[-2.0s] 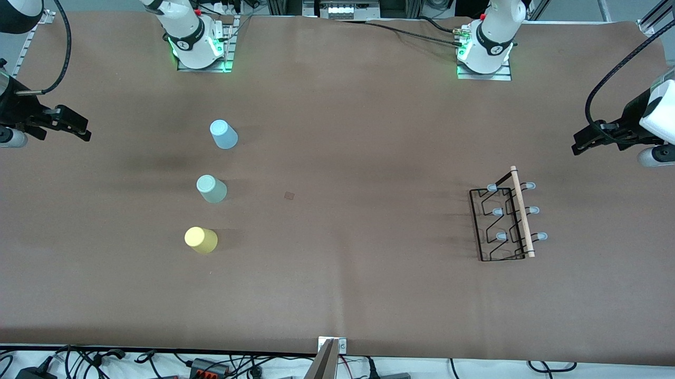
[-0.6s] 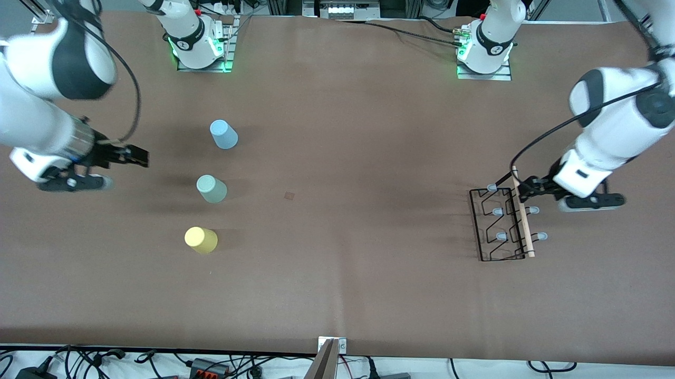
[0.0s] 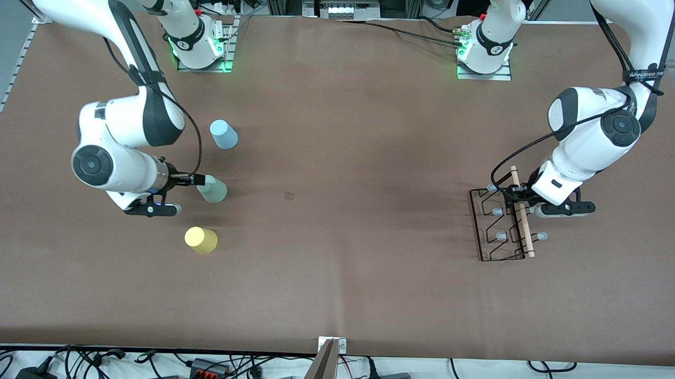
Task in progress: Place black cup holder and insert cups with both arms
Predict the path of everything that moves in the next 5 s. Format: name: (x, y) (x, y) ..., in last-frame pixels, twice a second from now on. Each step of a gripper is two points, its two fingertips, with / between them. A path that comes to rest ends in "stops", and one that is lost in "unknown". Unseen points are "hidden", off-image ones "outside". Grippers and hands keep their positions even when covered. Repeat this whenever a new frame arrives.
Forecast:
black wire cup holder with wooden handle: (506, 219) (502, 219) (448, 223) (377, 215) (332, 208) stops
pale green cup: (212, 188) (212, 188) (212, 188) (212, 188) (211, 189) (209, 194) (229, 187) (254, 180) (280, 173) (305, 167) (309, 172)
robot's left gripper: (507, 205)/(529, 204) (509, 206)/(514, 206) (456, 205)/(462, 205) (362, 197)/(367, 197) (326, 191)/(331, 192) (342, 203)/(355, 204) (474, 230)/(505, 230) (560, 190)/(601, 189) (564, 178)/(607, 180) stops
robot's right gripper: (169, 181)/(199, 182) (188, 184)/(216, 186) (190, 183)/(218, 184) (192, 182)/(219, 184) (194, 183)/(218, 184) (194, 187)/(214, 188) (206, 180)/(226, 182) (266, 155)/(287, 159) (285, 150)/(306, 155) (293, 155)/(313, 160) (297, 160)/(317, 165)

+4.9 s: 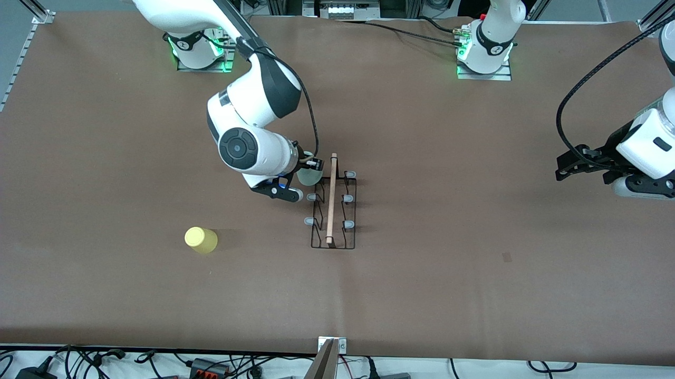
yellow cup: (201, 240) (201, 240) (201, 240) (201, 240) (201, 240) (201, 240) (201, 240) (207, 238) (231, 231) (269, 225) (304, 220)
robot's left gripper: (559, 177)/(602, 180) (565, 170)/(610, 175) (559, 162)/(602, 166) (564, 162)/(607, 165) (567, 161)/(610, 163) (569, 160)/(613, 163) (569, 158)/(611, 157) stops
robot's right gripper: (296, 159)/(316, 164) (297, 160)/(322, 167) (259, 185)/(288, 196) (194, 220)/(225, 229) (176, 235)/(205, 240) (180, 237)/(209, 242) (182, 238)/(207, 241) (188, 239)/(208, 241) (217, 223)/(240, 222) (268, 212)/(291, 213) (289, 215)/(311, 218)

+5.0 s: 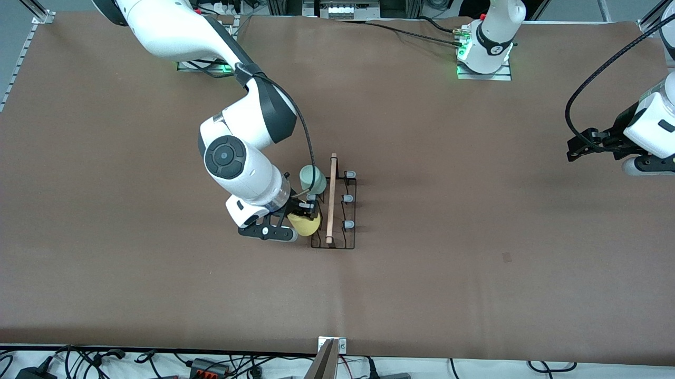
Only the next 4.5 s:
robot's right gripper: (289, 215)/(311, 217) (293, 216)/(314, 219) (292, 219)/(319, 222) (264, 216)/(295, 222) (164, 225)/(198, 230) (85, 207)/(124, 210) (36, 175)/(77, 176) (50, 148)/(90, 149) (53, 138)/(92, 140) (54, 139)/(94, 140)

